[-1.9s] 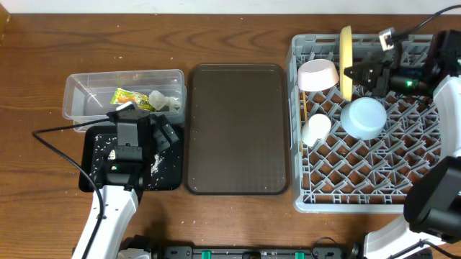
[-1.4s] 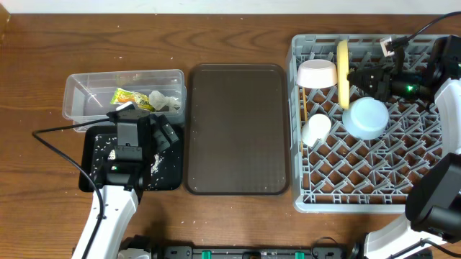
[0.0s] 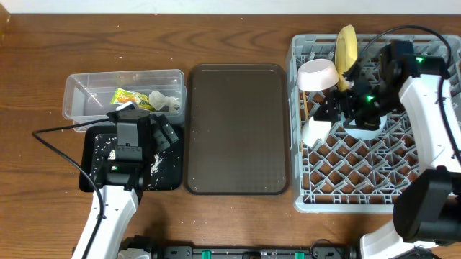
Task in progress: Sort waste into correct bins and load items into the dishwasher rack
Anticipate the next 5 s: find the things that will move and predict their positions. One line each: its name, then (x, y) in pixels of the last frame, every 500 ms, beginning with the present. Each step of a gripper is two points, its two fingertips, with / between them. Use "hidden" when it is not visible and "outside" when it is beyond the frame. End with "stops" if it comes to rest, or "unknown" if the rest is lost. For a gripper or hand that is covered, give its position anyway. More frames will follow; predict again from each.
robot's right gripper: (314, 118)/(342, 126) (311, 116)/(339, 122) (311, 116)/(339, 122) (311, 116)/(339, 122) (311, 116)/(339, 122) (311, 116)/(339, 122) (311, 116)/(339, 122) (317, 112)/(347, 115) (347, 134)/(391, 125) (359, 165)/(411, 149) (341, 164)/(390, 144)

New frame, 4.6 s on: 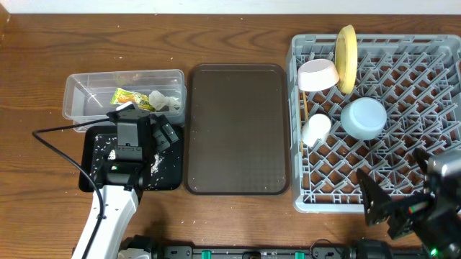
robot's left gripper: (135, 137)/(165, 121) (135, 137)/(165, 121) (135, 137)/(165, 121) (135, 137)/(165, 121) (135, 137)/(165, 121) (135, 137)/(165, 121) (135, 137)/(165, 121) (135, 137)/(165, 121) (135, 137)/(165, 121) (131, 135)/(162, 119) (122, 162)/(154, 146)
robot's right gripper: (360, 168)/(412, 151) (333, 161)/(380, 139) (330, 147)/(376, 133) (325, 150)/(365, 141) stops

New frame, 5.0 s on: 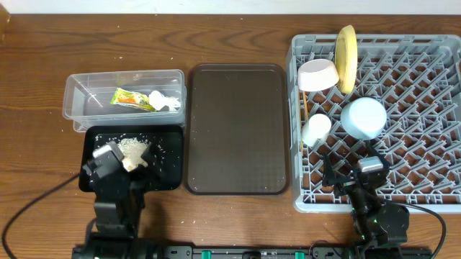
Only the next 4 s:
robot's left gripper: (122, 162)/(154, 146) (123, 148)/(152, 137) (130, 152)/(158, 142) (134, 147)/(170, 147) stops

